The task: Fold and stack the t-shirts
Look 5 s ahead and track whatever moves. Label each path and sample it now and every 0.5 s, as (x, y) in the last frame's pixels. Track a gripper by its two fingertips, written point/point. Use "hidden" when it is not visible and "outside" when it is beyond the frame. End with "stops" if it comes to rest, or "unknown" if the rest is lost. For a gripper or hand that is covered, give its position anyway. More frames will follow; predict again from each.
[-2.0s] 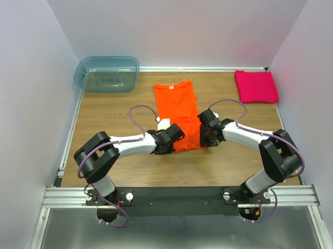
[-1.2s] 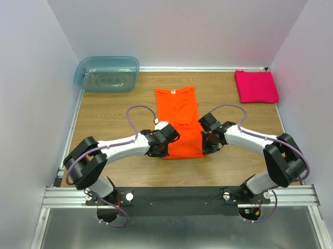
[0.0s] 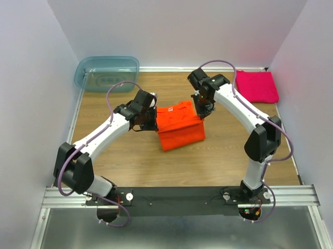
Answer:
orange t-shirt: (180, 125) (179, 120) (178, 118) (179, 125) (181, 147) (180, 141) (180, 140) (181, 136) (182, 134) stops
robot's left gripper: (158, 129)/(158, 129) (156, 121)/(156, 121) (156, 123)/(156, 123) (155, 127)/(155, 127) (157, 150)/(157, 150) (157, 137)/(157, 137) (157, 134)/(157, 134) (159, 128)/(159, 128) (162, 122)/(162, 122) (153, 111)/(164, 113) (146, 118)/(157, 119)
robot's right gripper: (202, 118)/(202, 118) (198, 108)/(198, 108) (196, 113)/(196, 113) (196, 123)/(196, 123) (202, 151)/(202, 151) (203, 139)/(203, 139) (204, 137)/(204, 137) (205, 134)/(205, 134) (205, 131)/(205, 131) (203, 124)/(213, 124) (181, 135)/(189, 133)

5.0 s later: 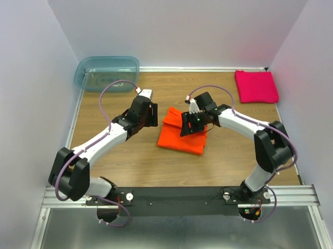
orange t-shirt: (184, 131) (187, 129) (194, 126) stops
robot's left gripper: (146, 118)/(157, 119) (144, 121)/(155, 122) (164, 110)/(167, 111) (185, 108)/(185, 108) (179, 110)/(179, 110) (174, 114)/(179, 114) (176, 136)/(177, 136) (170, 119)/(181, 120) (202, 129)/(210, 137) (212, 140)/(217, 149) (210, 144)/(215, 152)
robot's right gripper: (181, 135)/(188, 133) (199, 120)/(207, 120) (202, 107)/(209, 108) (206, 115)/(208, 116) (205, 115)/(206, 116) (202, 120)/(203, 121) (204, 142)/(205, 142) (215, 115)/(223, 119) (234, 123)/(248, 132) (235, 132)/(250, 142) (235, 134)/(249, 143)

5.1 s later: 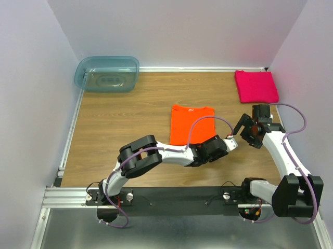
orange t-shirt: (193, 126) (192, 126) (192, 126) (193, 126) (197, 123) (201, 119) (219, 94) (229, 85) (241, 82) (246, 82) (249, 84)
robot's left gripper: (210, 144)/(214, 152) (209, 143)/(209, 143) (209, 139)/(209, 139) (209, 137)/(209, 137) (212, 136)/(212, 136) (199, 123)/(210, 130) (130, 108)/(146, 106) (124, 119)/(141, 116) (124, 122)/(140, 119) (124, 122)/(140, 119) (124, 126)/(140, 123)
robot's right gripper: (235, 134)/(249, 143) (232, 133)/(246, 143) (221, 130)/(232, 140) (208, 123)/(214, 133) (202, 127)/(203, 129) (210, 119)/(210, 119) (228, 88)/(228, 88) (236, 75)/(236, 75) (249, 70)/(249, 70) (257, 72)/(257, 72) (261, 75)/(261, 75)

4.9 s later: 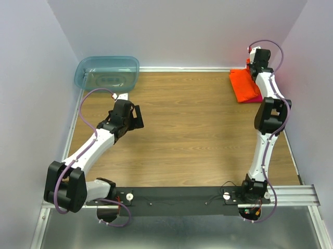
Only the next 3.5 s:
orange t-shirt: (248, 84) (255, 84) (257, 84) stops
robot's left gripper: (124, 125)/(141, 122) (124, 128)/(140, 125) (125, 128)/(141, 125) (124, 129)/(140, 126) (120, 123)/(137, 120) (86, 116)/(104, 106) (61, 136)/(75, 125) (69, 135)/(83, 124)
robot's right gripper: (259, 76)/(259, 76) (264, 79)/(264, 79) (264, 82)/(272, 81) (268, 84)/(281, 84) (257, 80)/(273, 85) (283, 79)/(304, 89) (282, 113)/(303, 123) (272, 118)/(293, 125)

